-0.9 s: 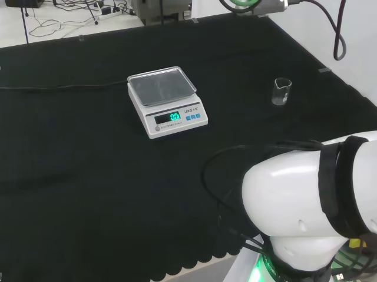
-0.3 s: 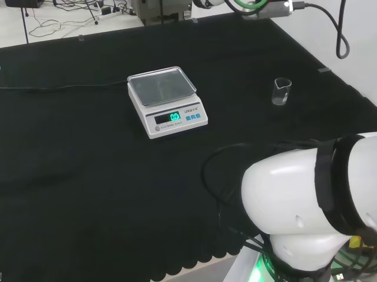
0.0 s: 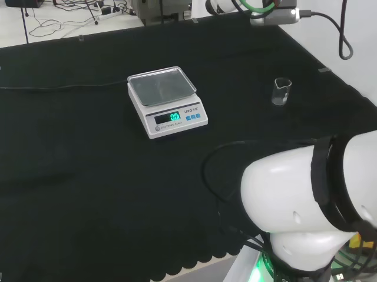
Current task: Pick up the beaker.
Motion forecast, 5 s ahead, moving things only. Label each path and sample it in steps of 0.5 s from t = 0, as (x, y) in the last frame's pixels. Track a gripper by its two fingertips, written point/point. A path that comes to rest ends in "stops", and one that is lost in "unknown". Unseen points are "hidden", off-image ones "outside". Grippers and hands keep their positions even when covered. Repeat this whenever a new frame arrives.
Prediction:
robot gripper: (211, 26)/(253, 31) (231, 39)/(272, 45) (251, 56)/(291, 62) (262, 70)/(302, 76) (282, 72)/(321, 79) (278, 72)/(316, 80) (264, 73)/(302, 81) (262, 81)/(299, 89) (262, 90)/(297, 98) (265, 93)/(294, 99) (269, 95)/(290, 99)

